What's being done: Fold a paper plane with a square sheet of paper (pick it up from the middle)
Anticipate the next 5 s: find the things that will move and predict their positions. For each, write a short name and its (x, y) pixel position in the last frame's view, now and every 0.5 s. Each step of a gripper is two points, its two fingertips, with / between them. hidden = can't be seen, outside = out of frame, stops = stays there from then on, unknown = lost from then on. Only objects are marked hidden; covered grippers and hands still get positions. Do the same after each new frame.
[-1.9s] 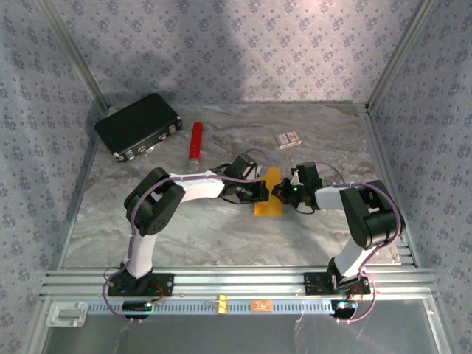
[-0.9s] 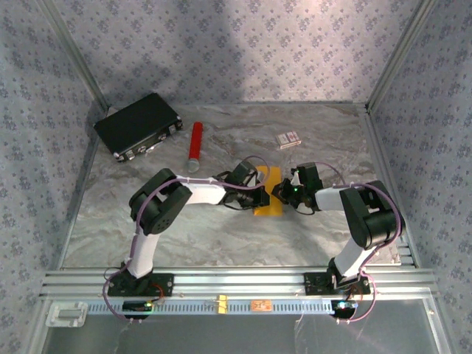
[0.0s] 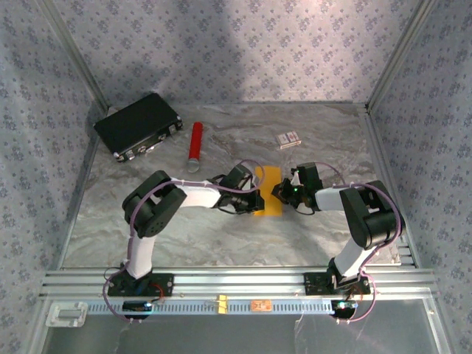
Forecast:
robot's left gripper: (263, 209)/(264, 209) (258, 212)/(259, 212) (258, 210)/(258, 210) (263, 199)/(263, 199) (261, 204)/(261, 204) (263, 204)/(263, 204) (265, 209)/(266, 209) (268, 191)/(268, 190) (262, 201)/(263, 201) stops
robot's right gripper: (272, 193)/(273, 193) (272, 193)/(273, 193) (272, 193)/(272, 193) (272, 193)/(272, 193) (269, 195)/(269, 195) (280, 193)/(280, 193) (287, 193)/(289, 195) (284, 201)/(289, 205) (280, 209)/(286, 213) (280, 211)/(287, 216) (273, 202)/(281, 207)

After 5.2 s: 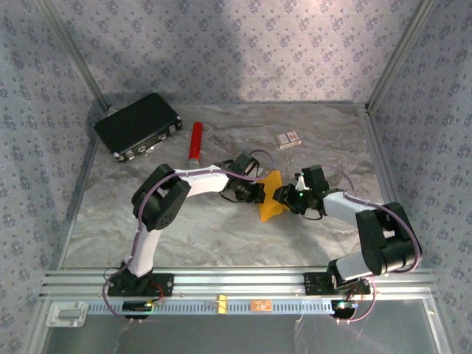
orange sheet of paper: (271, 195) (272, 196) (272, 196) (274, 193) (288, 186) (294, 189) (273, 191) (256, 192) stops
robot's left gripper: (263, 202)/(263, 202) (263, 202)/(263, 202) (263, 202)/(264, 202) (257, 194)/(263, 194) (230, 182)/(240, 181) (208, 181)/(222, 178) (176, 179)/(199, 172) (160, 188)/(186, 180) (183, 190)/(208, 186) (220, 191)/(240, 188) (233, 194)/(249, 189)
robot's right gripper: (273, 198)/(280, 203) (275, 195)/(280, 199) (279, 194)/(280, 195) (283, 191)/(283, 192) (293, 183)/(293, 183) (295, 182)/(296, 182) (264, 189)/(266, 188) (239, 192)/(248, 190) (258, 184)/(265, 186) (262, 192)/(264, 193) (261, 195)/(263, 196)

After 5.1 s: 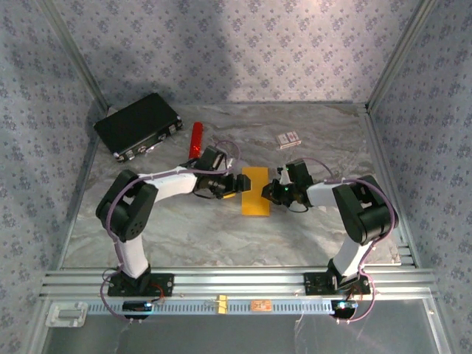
robot's left gripper: (235, 194)/(250, 189) (240, 196)/(252, 192) (243, 196)/(251, 193) (246, 194)/(246, 194) (247, 190)/(247, 190) (246, 191)/(246, 191) (246, 191)/(246, 191) (246, 192)/(246, 192) (246, 192)/(246, 192) (239, 192)/(245, 189) (233, 190)/(243, 186)
robot's right gripper: (261, 195)/(263, 196) (261, 195)/(263, 196) (261, 195)/(263, 196) (261, 194)/(263, 196) (256, 190)/(264, 189) (245, 220)/(253, 208) (244, 216)/(252, 204) (245, 211)/(250, 205) (247, 207)/(248, 206) (251, 205)/(251, 205) (251, 207)/(251, 207)

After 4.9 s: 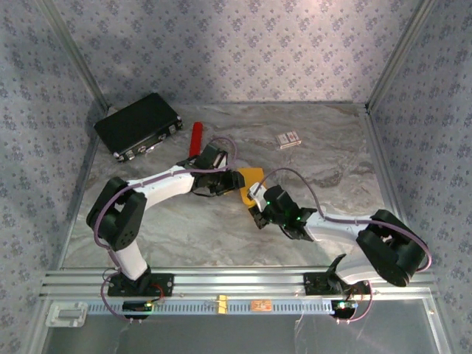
orange sheet of paper: (252, 188) (252, 191) (251, 194) (251, 198) stops
robot's left gripper: (233, 190)/(243, 186) (234, 188)/(243, 185) (244, 175)/(247, 174) (246, 184)/(248, 184) (246, 192)/(247, 192) stops
robot's right gripper: (251, 207)/(251, 207) (248, 208)/(248, 208) (242, 211)/(242, 211) (242, 213)/(242, 213) (244, 211)/(244, 211) (251, 209)/(251, 209) (254, 206)/(254, 206) stops

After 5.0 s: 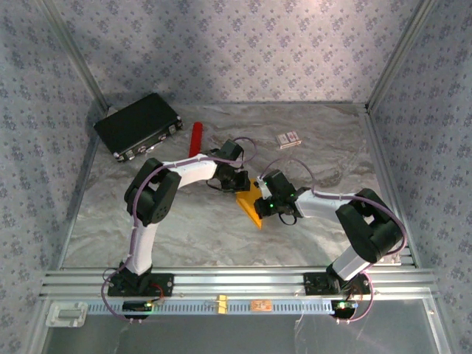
robot's left gripper: (246, 191)/(248, 191) (242, 183)/(248, 182) (242, 184)/(243, 183) (249, 200)/(249, 200) (250, 202)/(250, 202) (250, 205)/(250, 205) stops
robot's right gripper: (257, 208)/(257, 207) (257, 207)/(257, 207) (257, 206)/(257, 206) (257, 205)/(257, 205) (257, 205)/(258, 205) (257, 205)/(258, 205) (257, 205)/(258, 205) (257, 204)/(262, 203) (253, 206)/(255, 206) (246, 214)/(246, 214) (249, 217)/(250, 217)

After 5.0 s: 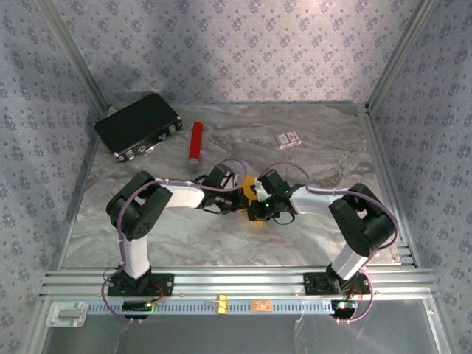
robot's left gripper: (249, 207)/(249, 207) (249, 207)/(249, 207) (249, 207)/(249, 207) (249, 208)/(249, 208) (249, 208)/(249, 208) (249, 206)/(249, 206) (253, 210)/(253, 210) (248, 204)/(248, 204) (241, 197)/(241, 197) (240, 192)/(240, 192) (253, 203)/(253, 203)
robot's right gripper: (249, 217)/(250, 217) (252, 219)/(253, 219) (257, 223)/(258, 223) (262, 228)/(263, 228) (253, 214)/(254, 214) (256, 219)/(256, 219) (256, 219)/(257, 219) (257, 218)/(257, 218) (257, 218)/(257, 218) stops

